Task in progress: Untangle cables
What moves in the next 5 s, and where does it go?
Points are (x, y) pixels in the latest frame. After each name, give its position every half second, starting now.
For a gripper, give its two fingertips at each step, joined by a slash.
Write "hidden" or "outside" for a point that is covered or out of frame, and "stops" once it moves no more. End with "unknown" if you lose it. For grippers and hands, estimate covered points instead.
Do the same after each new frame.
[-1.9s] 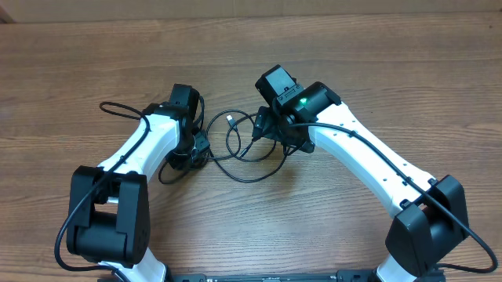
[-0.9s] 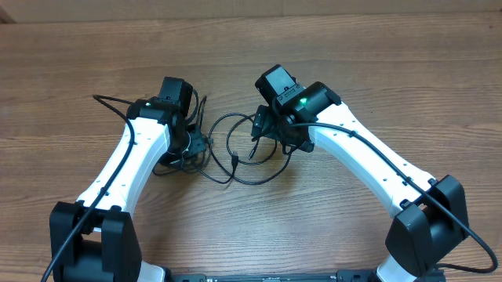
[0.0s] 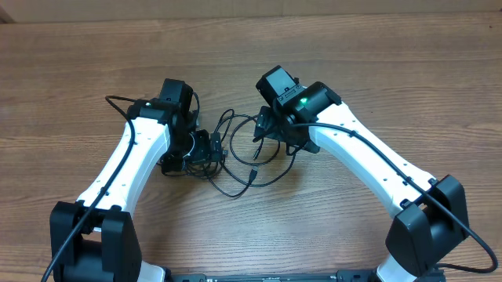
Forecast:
robot's left gripper: (184, 167)/(220, 159) (178, 171)/(214, 162) (193, 167)/(226, 159) (154, 175)/(197, 167) (159, 180)/(201, 171) (166, 182)/(209, 176) (158, 187)/(201, 181) (161, 187)/(203, 180) (162, 193)/(205, 187) (154, 199)/(197, 196) (154, 199)/(197, 196)
robot's right gripper: (267, 131)/(305, 141) (292, 121)/(327, 135) (291, 136)/(325, 149) (285, 132)/(319, 146) (287, 136)/(317, 149) (287, 140)/(319, 153) (284, 136)/(317, 150) (289, 135)/(314, 145) stops

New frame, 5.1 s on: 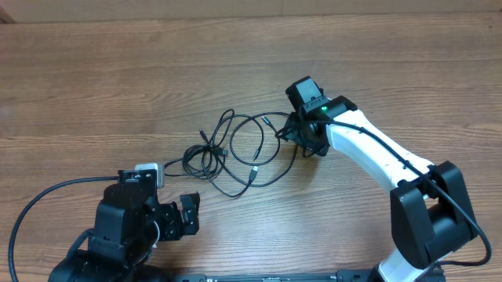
loose black cable with silver tip: (257, 145) (257, 145) (257, 145) (259, 144) (264, 142) (269, 139) (302, 97) (352, 97) (395, 91) (442, 106) (447, 127)
robot's right gripper: (290, 134)/(313, 144) (290, 135)/(313, 144) (286, 136)/(307, 143) (286, 147)/(303, 151) (295, 150)/(295, 150) (312, 136)/(312, 136) (349, 76)/(349, 76) (404, 75)/(404, 75) (463, 67)/(463, 67) outside (480, 85)/outside

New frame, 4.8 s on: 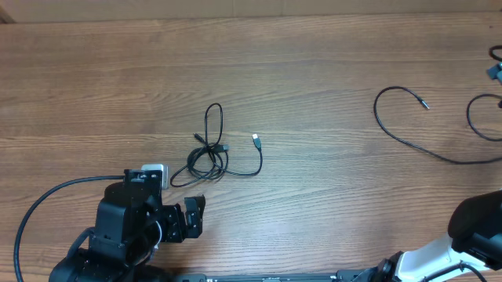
loose black cable with silver tip: (447, 127) (447, 127) (447, 127) (447, 127) (447, 127) (447, 127) (447, 127) (447, 127) (446, 124) (435, 101) (420, 69)
robot's right gripper: (500, 80)/outside (436, 83)/(461, 113) (394, 114)/(416, 137) (388, 127)/(408, 149) (451, 94)/(474, 121) (469, 134)/(491, 160) (476, 141)/(493, 166) (468, 151)/(482, 173) (466, 157)/(472, 168) (446, 134)/(446, 134) (472, 50)/(474, 54)

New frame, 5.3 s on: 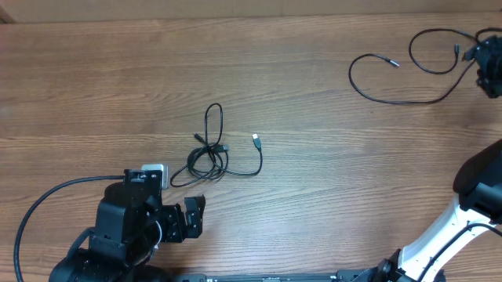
loose black cable with silver tip: (420, 67) (420, 67) (420, 67) (420, 67) (418, 66) (435, 42) (431, 52) stops
robot's right gripper: (466, 61)/(482, 84) (408, 84)/(428, 105) (383, 92)/(402, 110) (388, 95)/(398, 105) (394, 98)/(394, 99) (449, 39)/(452, 47) (428, 52)/(447, 82) (391, 73)/(413, 98) (387, 72)/(408, 96) (385, 61)/(406, 85) (374, 57)/(399, 79)

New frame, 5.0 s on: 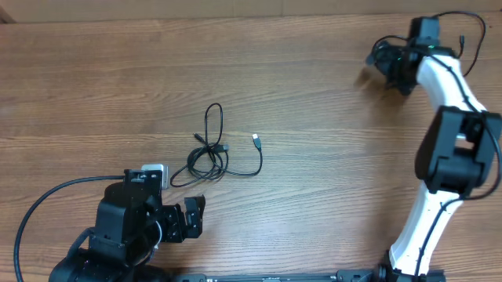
coiled black USB cable: (213, 154) (213, 154) (213, 154) (213, 154) (213, 154) (213, 154) (213, 154) (238, 125) (256, 107) (255, 134) (264, 151)
robot's right gripper: (374, 57)/(399, 79) (424, 17)/(450, 48) (338, 78)/(370, 98) (262, 115)/(296, 118) (220, 124)/(252, 123) (206, 141)/(233, 142) (209, 124)/(229, 124) (227, 122)/(227, 122) (267, 71)/(267, 71) (265, 95)/(265, 95) (267, 111)/(267, 111)

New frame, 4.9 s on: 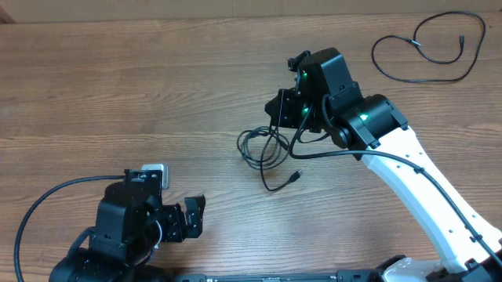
coiled black USB cable: (266, 150) (259, 156) (252, 163) (251, 164) (253, 162) (253, 161) (256, 162) (256, 163) (255, 163) (254, 165) (252, 166)
robot's left gripper: (161, 200)/(203, 200) (167, 201)/(205, 192) (187, 200)/(216, 186) (208, 185)/(231, 174) (219, 176)/(238, 167) (216, 172)/(230, 167) (217, 162)/(233, 157) (220, 160)/(238, 155) (228, 165)/(238, 163) (235, 165)/(236, 165) (235, 168)/(235, 168)
robot's right gripper: (269, 109)/(269, 109) (260, 116)/(260, 116) (256, 119)/(256, 119) (252, 122)/(252, 123) (252, 122)/(252, 123) (252, 122)/(253, 123) (252, 123)/(253, 123) (252, 123)/(253, 123) (252, 123)/(253, 123) (256, 123)/(257, 123) (261, 122)/(267, 123)

